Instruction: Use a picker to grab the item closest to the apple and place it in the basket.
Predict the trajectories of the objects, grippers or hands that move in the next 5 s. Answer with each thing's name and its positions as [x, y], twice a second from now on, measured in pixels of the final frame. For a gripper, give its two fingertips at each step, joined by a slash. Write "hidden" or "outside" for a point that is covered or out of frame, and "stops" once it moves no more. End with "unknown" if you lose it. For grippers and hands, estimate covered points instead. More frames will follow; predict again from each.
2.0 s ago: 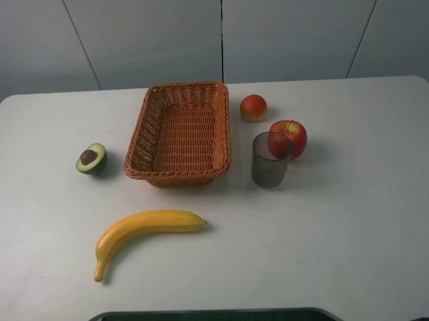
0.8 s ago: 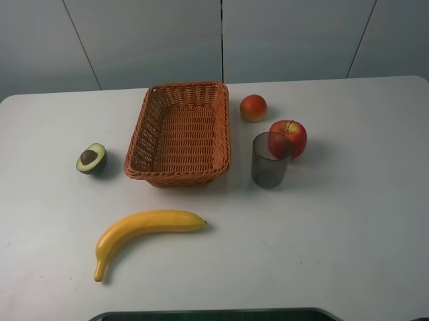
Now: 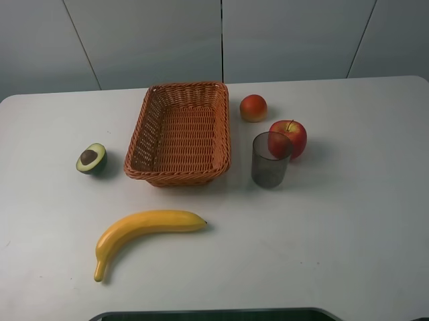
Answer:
translucent gray cup: [271, 160] [271, 160] [271, 160] hidden hidden hidden hidden [269, 161] [269, 161] [269, 155] [277, 127]
black robot gripper: outside outside [287, 174]/[324, 166] [275, 182]/[306, 175] [263, 191]/[289, 184] [253, 197]/[275, 190] [254, 196]/[274, 183] [254, 194]/[272, 177] [255, 194]/[271, 175] [257, 188]/[272, 169] [247, 139]/[271, 135]

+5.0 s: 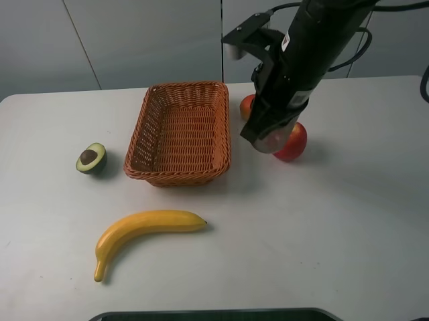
translucent gray cup: [277, 127] [219, 104] [185, 97] [184, 113] [179, 125] [169, 131] stops
black robot gripper: [247, 139]/[271, 135] [180, 118]/[207, 112] [142, 115]/[170, 106] [147, 139]/[171, 126] [149, 145]/[173, 136] [144, 125]/[167, 128] [173, 96]/[204, 99] [256, 88]/[308, 79] outside outside outside

